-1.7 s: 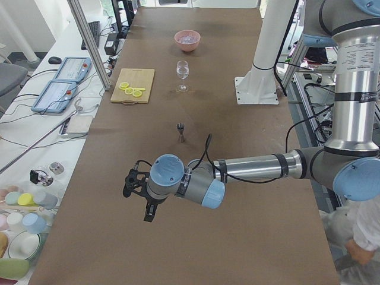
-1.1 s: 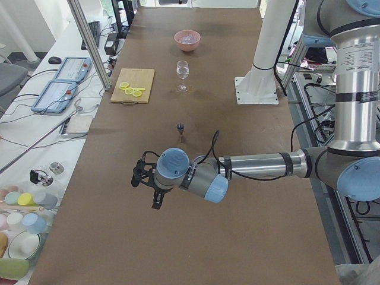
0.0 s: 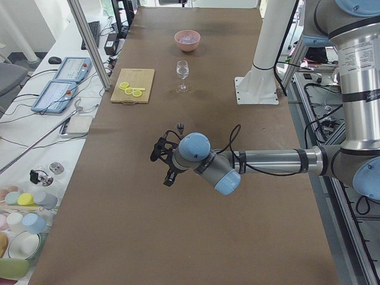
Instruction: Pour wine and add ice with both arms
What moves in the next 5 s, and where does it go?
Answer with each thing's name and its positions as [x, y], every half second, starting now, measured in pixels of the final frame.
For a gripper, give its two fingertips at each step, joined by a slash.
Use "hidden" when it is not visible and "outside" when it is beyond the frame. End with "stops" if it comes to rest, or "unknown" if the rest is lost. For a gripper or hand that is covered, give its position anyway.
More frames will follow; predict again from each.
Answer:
steel jigger: [180, 132] [180, 132] [180, 132] [180, 132] [180, 132] [180, 132] [180, 132] [180, 132] [180, 132] [180, 124] [178, 114]
robot's left gripper: [167, 180]/[176, 161] [175, 172]/[184, 154] [165, 154]/[177, 140] [170, 149]/[181, 136] [174, 147]/[186, 136] [173, 143]/[185, 134] [175, 142]/[187, 134] [174, 139]/[186, 131] [173, 137]/[184, 130] [176, 133]/[180, 131] [179, 129]/[181, 127]

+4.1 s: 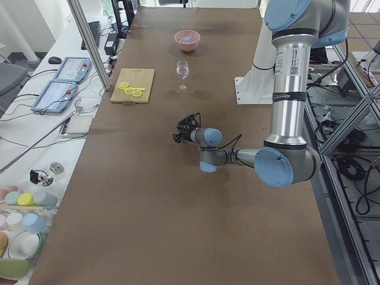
steel jigger: [180, 132] [179, 121] [178, 111] [175, 94] [171, 73] [170, 70] [169, 67] stops
robot's left gripper: [173, 136]/[183, 129] [177, 133]/[180, 131] [177, 124]/[180, 122] [171, 90]/[174, 89] [167, 75]/[170, 74] [164, 70]/[167, 69] [164, 69]/[167, 69] [164, 65]/[167, 66] [162, 64]/[165, 66] [163, 64]/[165, 67] [166, 64]/[168, 67]

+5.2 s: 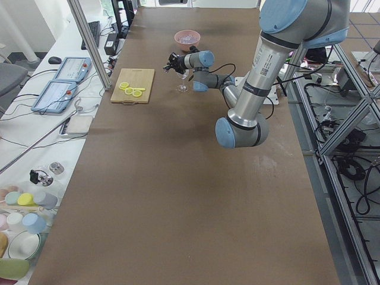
steel jigger: [170, 64] [170, 62] [169, 61] [169, 59] [155, 80] [141, 101] [134, 118] [137, 128] [139, 138] [142, 145] [144, 147]
robot's left gripper: [167, 64]/[169, 67] [167, 64]/[168, 67] [165, 61]/[166, 65] [164, 58]/[166, 62] [154, 69]/[156, 71] [134, 102]/[137, 102] [130, 136]/[132, 133] [130, 145]/[132, 142] [135, 146]/[136, 143] [137, 147]/[138, 144] [138, 149]/[144, 139]

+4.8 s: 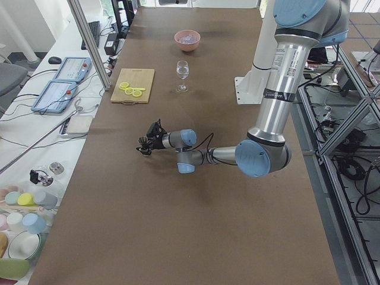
clear ice cube: [189, 39] [189, 39] [189, 39] [189, 39] [189, 39] [189, 39] [189, 39] [187, 36] [186, 33] [182, 42] [178, 52]
robot's left gripper: [137, 148]/[141, 141] [142, 152]/[149, 140] [151, 157]/[157, 143] [140, 165]/[144, 147] [129, 161]/[133, 143] stops
robot's right gripper: [176, 5]/[173, 0] [176, 4]/[173, 0] [176, 5]/[173, 1] [177, 10]/[173, 5] [178, 19]/[176, 15] [185, 35]/[183, 30] [189, 41]/[187, 36] [189, 40]/[188, 39] [186, 35]/[186, 33] [180, 35]/[179, 34] [178, 53]/[179, 52]

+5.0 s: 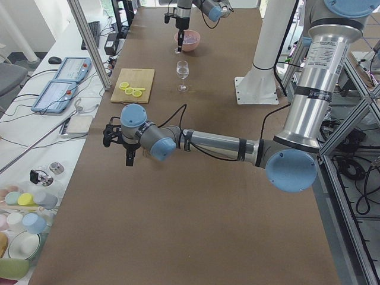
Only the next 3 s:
clear ice cube: [178, 51] [180, 61] [182, 70] stops
robot's left gripper: [130, 163]/[132, 145] [129, 162]/[132, 144] [129, 161]/[132, 143] [128, 163]/[130, 145] [129, 172]/[133, 153] [140, 194]/[145, 174] [154, 212]/[157, 191]
robot's right gripper: [178, 53]/[179, 51] [180, 57]/[180, 55] [179, 50]/[180, 45] [171, 26]/[171, 21] [170, 12]/[168, 6] [172, 6]/[170, 1] [172, 6]/[170, 0]

